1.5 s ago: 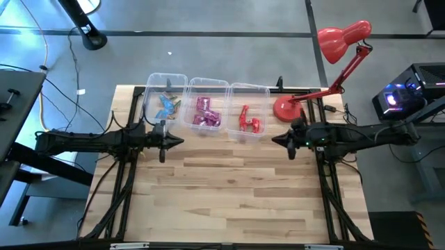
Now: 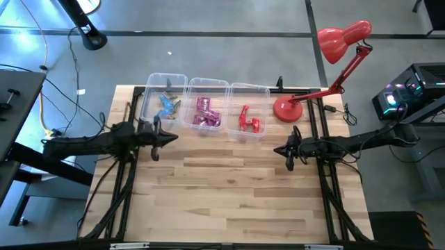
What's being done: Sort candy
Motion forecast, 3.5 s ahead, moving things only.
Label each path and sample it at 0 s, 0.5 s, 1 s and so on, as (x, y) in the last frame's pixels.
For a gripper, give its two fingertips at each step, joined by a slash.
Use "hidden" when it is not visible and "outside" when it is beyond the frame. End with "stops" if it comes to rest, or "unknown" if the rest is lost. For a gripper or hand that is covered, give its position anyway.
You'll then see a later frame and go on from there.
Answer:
robot's right gripper: (273, 151)/(273, 151) (273, 150)/(273, 150) (281, 139)/(281, 139) stops

